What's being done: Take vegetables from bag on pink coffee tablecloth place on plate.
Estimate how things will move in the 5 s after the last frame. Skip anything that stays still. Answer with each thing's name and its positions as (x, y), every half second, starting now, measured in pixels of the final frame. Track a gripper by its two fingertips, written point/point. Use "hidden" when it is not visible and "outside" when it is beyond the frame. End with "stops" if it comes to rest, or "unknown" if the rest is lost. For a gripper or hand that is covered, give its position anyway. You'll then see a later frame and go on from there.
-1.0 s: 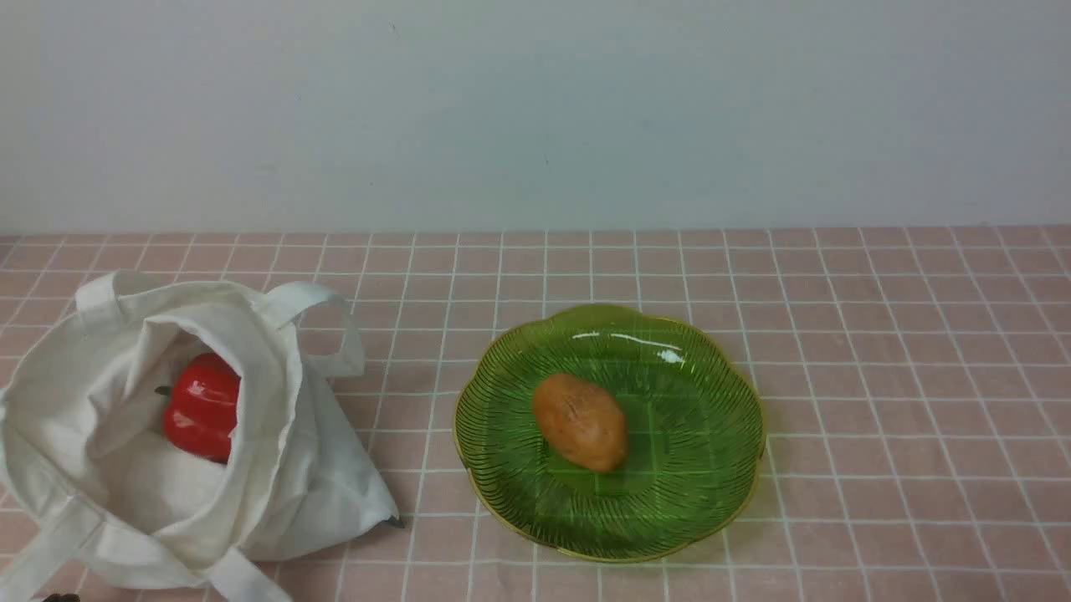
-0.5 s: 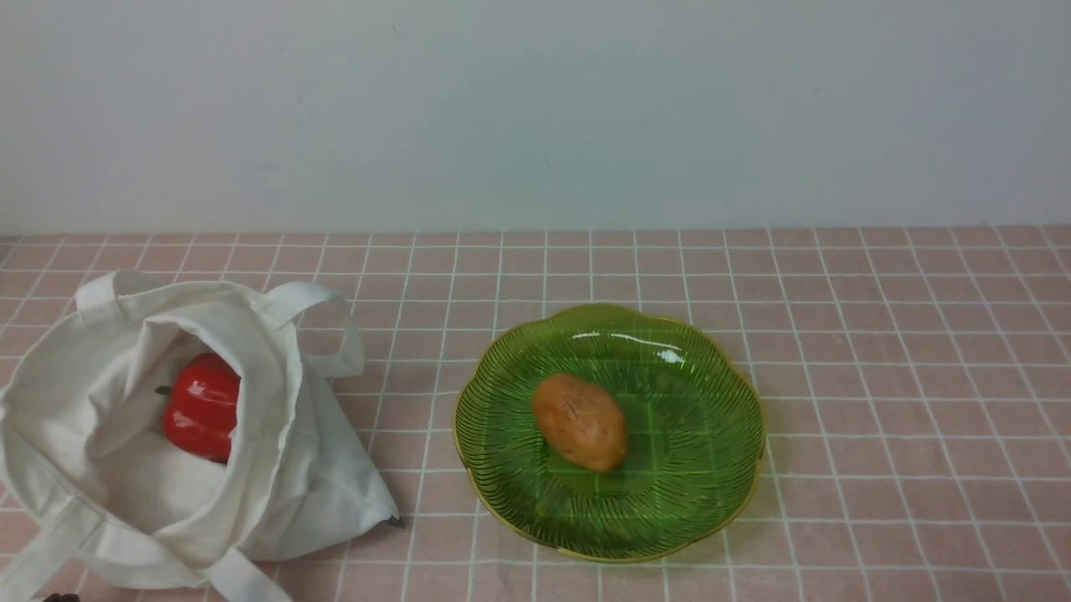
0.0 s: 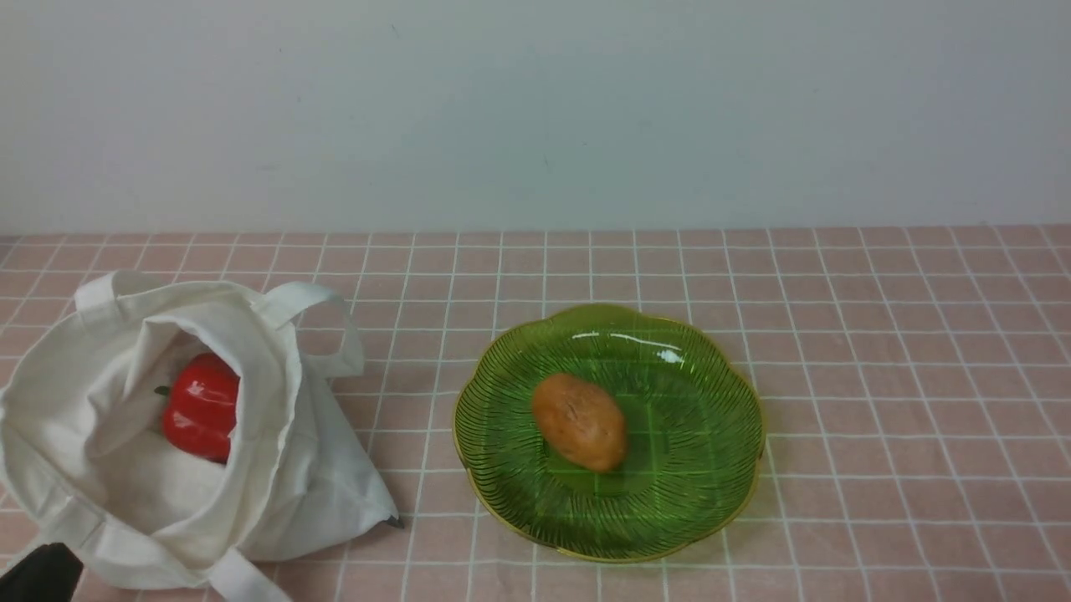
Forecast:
red bell pepper: (209, 408) (209, 408) (209, 408) (209, 408) (209, 408) (205, 409) (192, 406) (121, 410) (187, 357) (419, 338) (538, 413)
robot's left gripper: (70, 577)/(70, 577) outside (158, 430)/(158, 430) (168, 406)/(168, 406) (156, 374)/(227, 374) (175, 393)/(258, 387) (187, 391)/(247, 388) (114, 360)/(185, 367) (14, 368)/(103, 366) (353, 294)/(406, 307) (531, 407)/(580, 429)

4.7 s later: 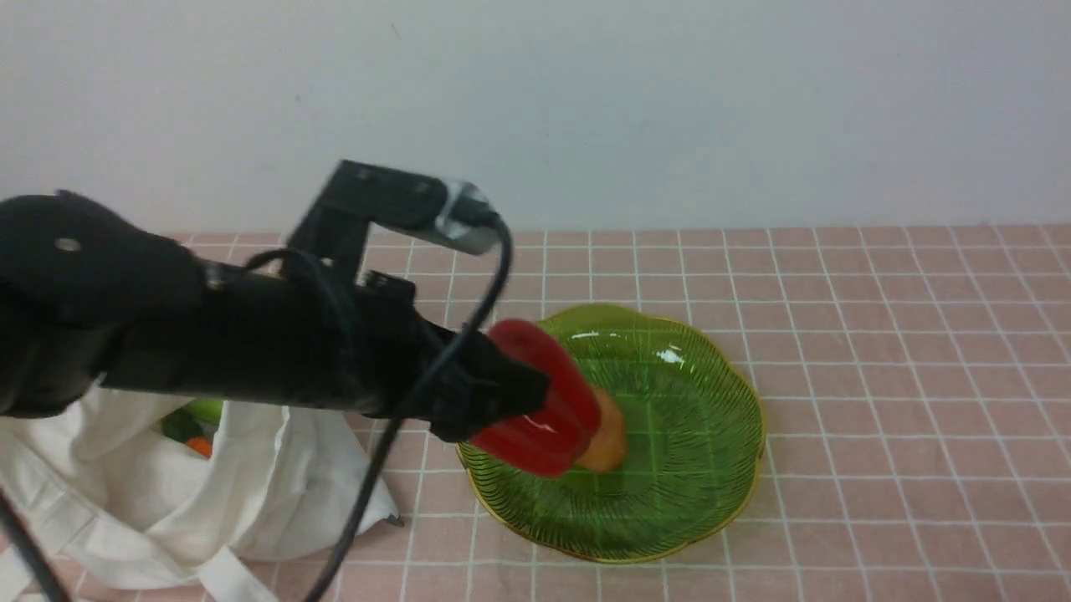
red bell pepper: (529, 398) (544, 424) (558, 450) (564, 460) stops
brown potato: (579, 421) (595, 401) (611, 380) (618, 376) (618, 383) stops
robot's left gripper: (470, 355)/(523, 379) (531, 411)/(580, 432) (497, 380)/(568, 407) (255, 193)/(256, 193) outside outside outside outside stops

